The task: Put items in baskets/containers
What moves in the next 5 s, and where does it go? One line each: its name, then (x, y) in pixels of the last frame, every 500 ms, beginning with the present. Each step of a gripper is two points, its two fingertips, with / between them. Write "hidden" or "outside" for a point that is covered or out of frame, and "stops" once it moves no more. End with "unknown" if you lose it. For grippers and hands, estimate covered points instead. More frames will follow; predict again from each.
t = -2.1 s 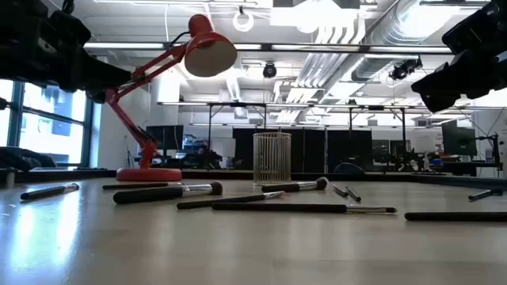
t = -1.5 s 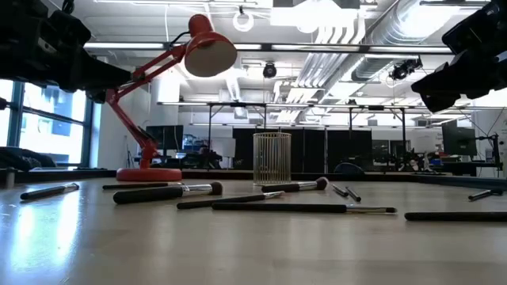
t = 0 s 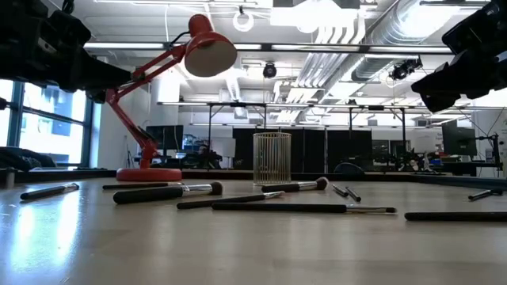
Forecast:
thin black makeup brush: (143, 186) (143, 186) (143, 186) (143, 186) (143, 186) (143, 186) (146, 187) (161, 188) hidden hidden hidden
robot's left gripper: (129, 79)/(129, 79) (131, 68)/(131, 68) (132, 51)/(132, 51) (143, 54)/(143, 54) (167, 68)/(167, 68) (153, 124)/(154, 123) (140, 169)/(146, 170) (132, 193)/(138, 196) (171, 164)/(178, 164) (187, 139)/(195, 138) (185, 140)/(196, 138)
robot's right gripper: (415, 87)/(414, 88) (415, 87)/(414, 88) (415, 87)/(414, 88) (415, 87)/(414, 88) (415, 87)/(414, 88) (415, 87)/(414, 88) (415, 87)/(414, 88) (415, 87)/(414, 87) (415, 87)/(415, 87) (415, 87)/(415, 88) (400, 95)/(400, 95)

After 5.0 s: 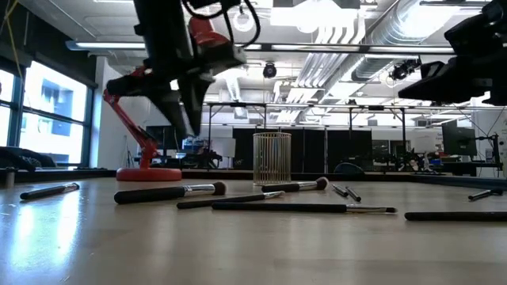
robot's left gripper: (185, 140)/(196, 138) (198, 170)/(209, 168) (196, 168)/(208, 166) (176, 186)/(188, 186) (178, 192)/(190, 192) (195, 164)/(204, 164) (182, 165)/(189, 166) (167, 185)/(174, 187) (157, 208)/(158, 209) (152, 211)/(152, 211) (158, 205)/(158, 205)
robot's right gripper: (400, 95)/(400, 95) (402, 87)/(401, 87) (402, 77)/(401, 78) (401, 77)/(401, 78) (401, 76)/(401, 76) (401, 76)/(401, 76) (401, 76)/(401, 76) (401, 76)/(401, 76) (401, 74)/(401, 74) (382, 88)/(382, 88) (342, 134)/(342, 134)

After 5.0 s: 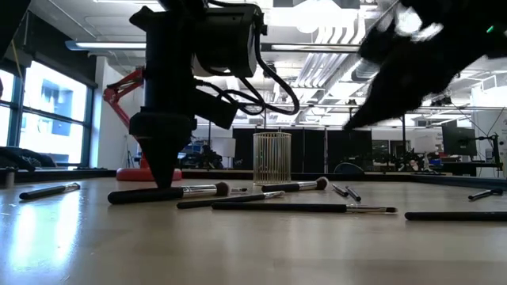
robot's left gripper: (158, 205)/(158, 205) (167, 208)/(167, 208) (162, 204)/(162, 204) (162, 204)/(162, 204) (163, 204)/(163, 204) (165, 202)/(165, 202) (165, 202)/(165, 202) (166, 202)/(166, 202) stops
robot's right gripper: (342, 134)/(342, 134) (297, 159)/(297, 159) (288, 147)/(288, 147) (243, 174)/(243, 174) (243, 177)/(243, 177) (246, 182)/(246, 182) (247, 189)/(247, 189) (241, 174)/(241, 174) (247, 183)/(247, 183) (247, 194)/(247, 194) (250, 197)/(250, 197)

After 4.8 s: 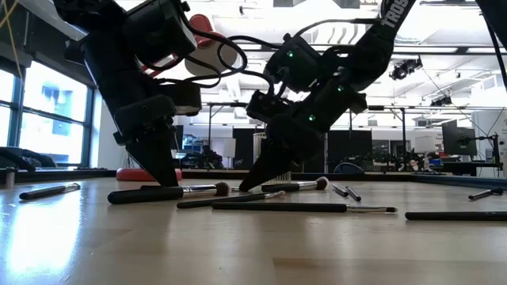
thin black makeup brush: (193, 188) (191, 188) (191, 188) (201, 155) (212, 122) (222, 89) (234, 59) (240, 47) (242, 46) (250, 61) (263, 80)
robot's left gripper: (168, 200)/(169, 202) (165, 201)/(166, 203) (142, 210)/(141, 210) (146, 204)/(146, 204) (155, 180)/(156, 179) (222, 96)/(223, 94) (243, 57)/(243, 56) (245, 51)/(246, 49) (245, 51)/(246, 50) (243, 54)/(247, 45) (232, 52)/(237, 40)
robot's right gripper: (248, 195)/(248, 195) (254, 201)/(254, 201) (252, 200)/(252, 200) (251, 178)/(251, 179) (302, 144)/(307, 149) (275, 69)/(278, 86) (255, 31)/(258, 48) (254, 27)/(257, 40) (256, 34)/(256, 36) (256, 40)/(256, 41) (263, 59)/(263, 60)

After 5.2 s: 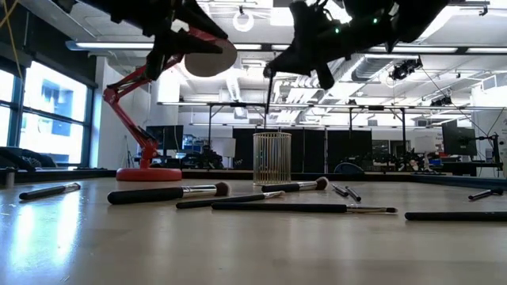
thin black makeup brush: (270, 89) (276, 128) (275, 144) (275, 152) stops
thick black makeup brush: (169, 193) (169, 193) (169, 193) (169, 193) (169, 193) (169, 193) (169, 193) (169, 193) (145, 191) (121, 190) (107, 188)
robot's left gripper: (223, 53)/(227, 41) (220, 58)/(224, 46) (220, 58)/(224, 46) (219, 60)/(224, 48) (218, 61)/(223, 49) (218, 72)/(224, 61) (197, 131)/(204, 126) (188, 191)/(197, 191) (180, 187)/(190, 188) (122, 145)/(132, 148) (115, 170)/(128, 170)
robot's right gripper: (271, 66)/(271, 67) (271, 109)/(272, 110) (270, 115)/(274, 116) (288, 97)/(293, 100) (336, 123)/(337, 123) (375, 159)/(375, 159) (370, 140)/(370, 140) (376, 128)/(376, 128) (377, 119)/(377, 119) (374, 116)/(374, 116) (374, 115)/(373, 116)

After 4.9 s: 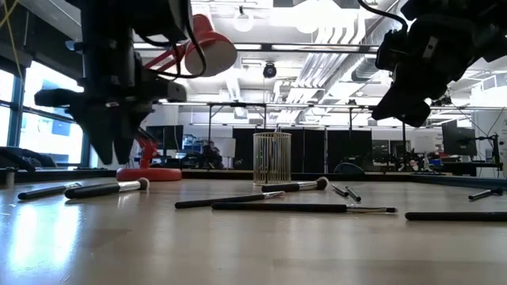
thick black makeup brush: (107, 188) (107, 188) (103, 189) (151, 150) (192, 120) (196, 130) (225, 110) (256, 97) (274, 117) (274, 149) (273, 150)
robot's left gripper: (111, 165)/(125, 165) (116, 180)/(129, 180) (108, 199)/(121, 201) (132, 180)/(136, 181) (201, 118)/(204, 118) (208, 128)/(212, 128) (237, 92)/(239, 89) (262, 85)/(263, 83) (284, 106)/(286, 104) (293, 99)/(296, 93) (332, 77)/(333, 76)
robot's right gripper: (374, 116)/(374, 116) (373, 115)/(373, 116) (373, 115)/(373, 115) (373, 115)/(373, 115) (377, 114)/(377, 114) (380, 114)/(380, 114) (367, 109)/(367, 109) (348, 104)/(348, 104) (346, 104)/(346, 104) (346, 106)/(346, 106) (355, 112)/(355, 113)

